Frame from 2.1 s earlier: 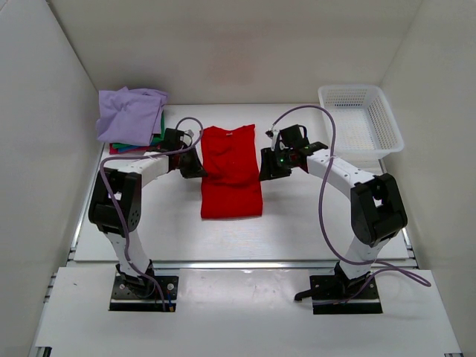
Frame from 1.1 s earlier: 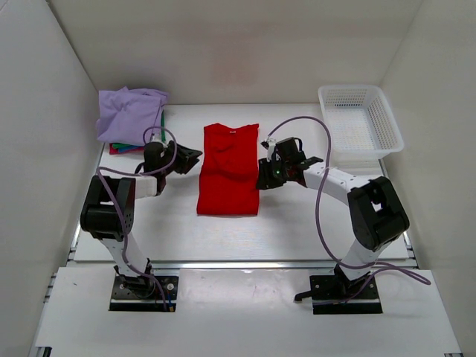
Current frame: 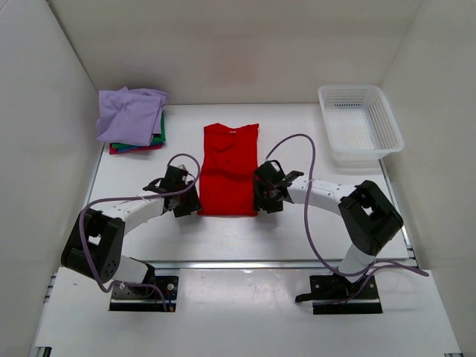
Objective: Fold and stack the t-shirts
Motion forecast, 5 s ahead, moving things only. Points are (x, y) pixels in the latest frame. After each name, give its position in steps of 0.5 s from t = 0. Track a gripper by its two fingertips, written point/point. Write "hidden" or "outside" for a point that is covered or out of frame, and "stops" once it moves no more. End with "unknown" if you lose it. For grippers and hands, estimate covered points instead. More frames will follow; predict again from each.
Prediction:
red t-shirt: (230, 171) (229, 171) (231, 181) (234, 198) (235, 201) (237, 194) (238, 188) (238, 184) (238, 181) (237, 176) (232, 173)
robot's left gripper: (190, 212)/(203, 208) (197, 208)/(207, 206) (205, 210)/(205, 210) (204, 240)/(204, 240) (201, 241)/(201, 241) (202, 212)/(202, 212) (207, 188)/(207, 188) (208, 178)/(208, 178) (207, 171)/(207, 171) (209, 170)/(209, 170) (203, 162)/(207, 158)
robot's right gripper: (255, 211)/(265, 211) (246, 208)/(255, 207) (253, 213)/(253, 213) (263, 234)/(263, 234) (266, 244)/(266, 244) (268, 214)/(268, 214) (268, 193)/(268, 193) (267, 176)/(267, 176) (264, 169)/(264, 169) (262, 165)/(264, 166) (258, 147)/(263, 149)

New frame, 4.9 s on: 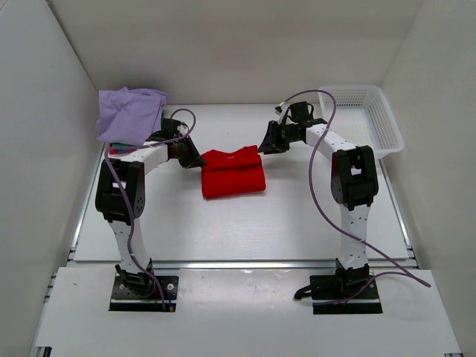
red t-shirt: (233, 173) (231, 171) (231, 172) (231, 172) (231, 172) (231, 172) (230, 173) (212, 148) (179, 123) (159, 100) (139, 106)
robot's left gripper: (205, 163)/(206, 163) (201, 147)/(206, 141) (195, 143)/(200, 137) (192, 162)/(200, 155) (196, 175)/(211, 171) (200, 175)/(213, 174) (207, 175)/(207, 175) (197, 133)/(197, 133) (167, 111)/(168, 111) (136, 85)/(137, 85) (105, 101)/(106, 101)
robot's right gripper: (259, 151)/(262, 152) (256, 147)/(263, 146) (252, 146)/(253, 146) (246, 139)/(246, 139) (253, 119)/(254, 119) (284, 95)/(287, 94) (297, 122)/(299, 121) (297, 120)/(299, 119) (291, 122)/(293, 122) (283, 129)/(284, 129) (270, 137)/(271, 137)

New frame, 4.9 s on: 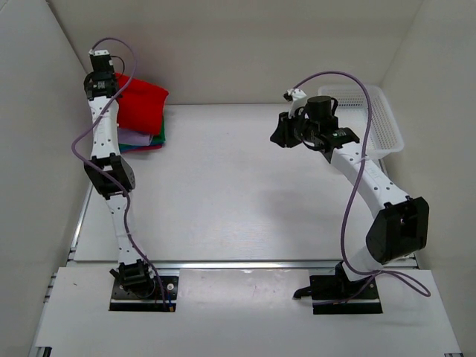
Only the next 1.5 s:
robot's left gripper: (105, 96)/(106, 96) (108, 116)/(113, 115) (91, 104)/(113, 97) (100, 114)/(128, 107)
robot's right gripper: (271, 138)/(273, 137) (268, 137)/(269, 136) (259, 141)/(280, 134) (294, 160)/(317, 160)

